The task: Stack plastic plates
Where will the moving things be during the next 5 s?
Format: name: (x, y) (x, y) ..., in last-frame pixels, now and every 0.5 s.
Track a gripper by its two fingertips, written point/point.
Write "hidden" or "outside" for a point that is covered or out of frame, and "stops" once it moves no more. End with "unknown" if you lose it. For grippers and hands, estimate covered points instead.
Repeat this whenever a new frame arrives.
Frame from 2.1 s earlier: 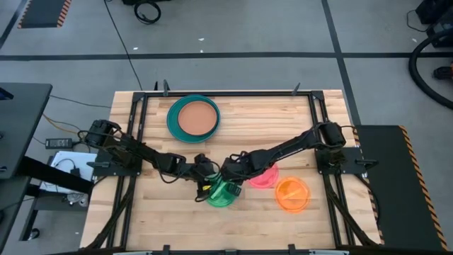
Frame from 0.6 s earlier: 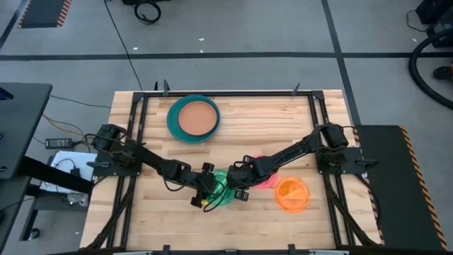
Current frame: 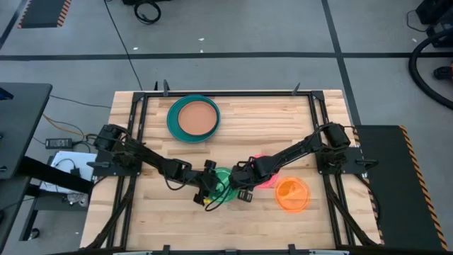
robot's left gripper: (220, 181)/(217, 190) (219, 179)/(216, 189) (225, 178)/(222, 188) (227, 178)/(225, 188) (227, 178)/(224, 188) (227, 178)/(224, 188) (214, 180)/(210, 190) (216, 177)/(213, 186) (227, 179)/(224, 189) (232, 179)/(229, 188) (217, 177)/(214, 186)
robot's right gripper: (244, 184)/(246, 180) (241, 189)/(242, 186) (238, 189)/(239, 186) (239, 189)/(240, 186) (241, 189)/(241, 186) (240, 188)/(240, 184) (241, 191)/(241, 187) (238, 191)/(239, 188) stops

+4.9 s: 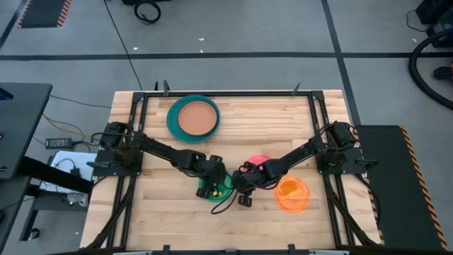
translucent green plate: (216, 186) (217, 185) (218, 185) (219, 185) (220, 184) (220, 183) (222, 175) (223, 169) (222, 165) (221, 158) (219, 148)
translucent blue plate: (216, 186) (217, 185) (216, 185) (215, 185) (215, 185) (215, 186) (218, 178) (220, 173) (221, 172) stops
robot's left gripper: (220, 177)/(217, 187) (215, 177)/(212, 186) (222, 178)/(219, 188) (231, 178)/(228, 188) (231, 178)/(228, 188) (230, 177)/(228, 186) (230, 169)/(228, 179) (224, 158)/(222, 168) (217, 158)/(216, 168) (222, 152)/(221, 162) (220, 139)/(219, 150)
robot's right gripper: (237, 190)/(238, 186) (232, 190)/(233, 186) (232, 191)/(233, 187) (235, 190)/(235, 187) (233, 186)/(234, 183) (231, 186)/(232, 182) (228, 181)/(229, 178) (223, 169)/(223, 165) (223, 167)/(224, 164) (222, 163)/(222, 159) (219, 149)/(220, 145)

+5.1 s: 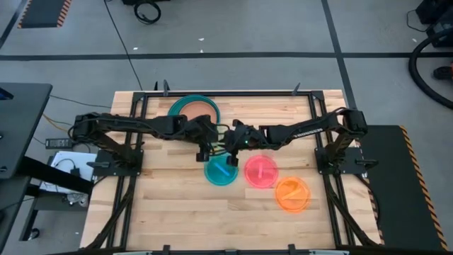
translucent green plate: (219, 145) (213, 132) (206, 134) (193, 154) (182, 169) (183, 169) (182, 169) (178, 164) (182, 157) (187, 144) (193, 131)
robot's left gripper: (218, 137)/(218, 147) (214, 125)/(214, 135) (205, 123)/(207, 133) (194, 130)/(196, 139) (186, 158)/(186, 168) (185, 174)/(186, 184) (183, 177)/(183, 184) (178, 179)/(178, 179) (181, 171)/(181, 171) (194, 148)/(194, 148) (197, 130)/(196, 130)
robot's right gripper: (218, 146)/(218, 143) (212, 133)/(213, 129) (208, 130)/(209, 127) (212, 132)/(213, 128) (218, 145)/(219, 142) (219, 145)/(220, 142) (217, 148)/(218, 145) (219, 156)/(220, 153) (221, 161)/(221, 157) (226, 167)/(226, 164) (237, 167)/(238, 163)

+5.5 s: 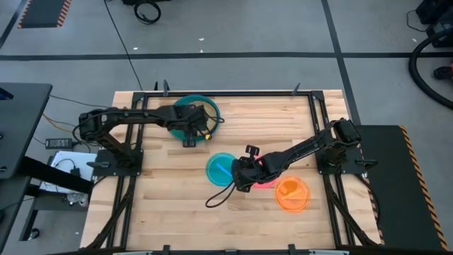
translucent blue plate: (223, 170) (223, 170) (223, 169) (222, 165) (212, 146) (203, 127) (198, 115) stops
robot's left gripper: (196, 126)/(196, 130) (204, 151)/(201, 158) (211, 173)/(206, 177) (209, 173)/(206, 175) (202, 166)/(202, 167) (196, 145)/(196, 145) (189, 124)/(189, 124) (192, 124)/(192, 130) (204, 135)/(202, 144) (220, 155)/(215, 163) (230, 161)/(225, 168)
robot's right gripper: (238, 168)/(239, 165) (237, 172)/(238, 169) (241, 175)/(242, 171) (240, 176)/(241, 172) (240, 174)/(241, 171) (239, 174)/(241, 170) (239, 174)/(240, 170) (237, 175)/(238, 171) (243, 176)/(244, 172) (253, 175)/(255, 171) (264, 176)/(266, 172)

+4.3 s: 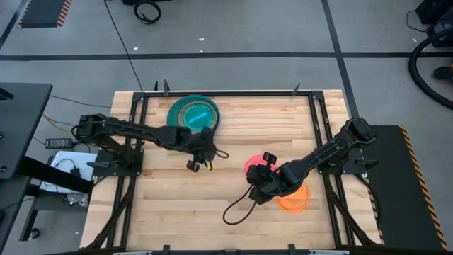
translucent pink plate: (261, 171) (261, 171) (261, 171) (261, 171) (259, 170) (244, 156) (221, 132) (205, 119) (199, 116) stops
robot's left gripper: (213, 147)/(210, 155) (227, 161)/(222, 167) (236, 170)/(230, 176) (246, 177)/(241, 181) (250, 175)/(247, 178) (235, 165)/(235, 165) (215, 145)/(215, 145) (199, 131)/(199, 131) (199, 123)/(200, 128) (201, 117)/(201, 124) (211, 135)/(210, 142)
robot's right gripper: (250, 175)/(251, 171) (259, 175)/(261, 172) (267, 175)/(268, 171) (266, 172)/(268, 169) (265, 170)/(267, 167) (265, 169)/(266, 167) (263, 170)/(265, 167) (261, 170)/(262, 167) (259, 171)/(260, 168) (259, 173)/(260, 170) (268, 182)/(270, 179)

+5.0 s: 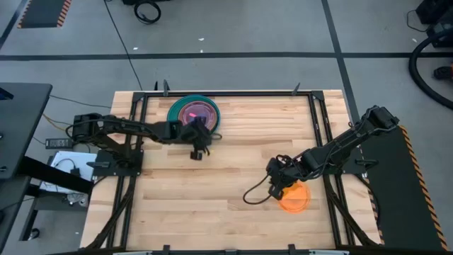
translucent orange plate: (292, 194) (292, 194) (292, 194) (292, 195) (278, 196) (252, 174) (224, 147) (196, 119) stops
robot's left gripper: (211, 135)/(210, 142) (218, 153)/(217, 160) (209, 157)/(207, 164) (204, 161)/(202, 168) (201, 162)/(199, 169) (193, 163)/(192, 170) (186, 172)/(184, 179) (185, 175)/(184, 182) (184, 175)/(183, 182) (184, 175)/(183, 182) (182, 165)/(182, 172)
robot's right gripper: (268, 182)/(270, 179) (286, 180)/(288, 176) (286, 178)/(287, 174) (286, 181)/(287, 177) (283, 179)/(283, 179) (254, 159)/(254, 159) (228, 133)/(228, 133) (209, 112)/(209, 112) (207, 105)/(208, 105) (206, 108)/(210, 107) (212, 114)/(215, 111)

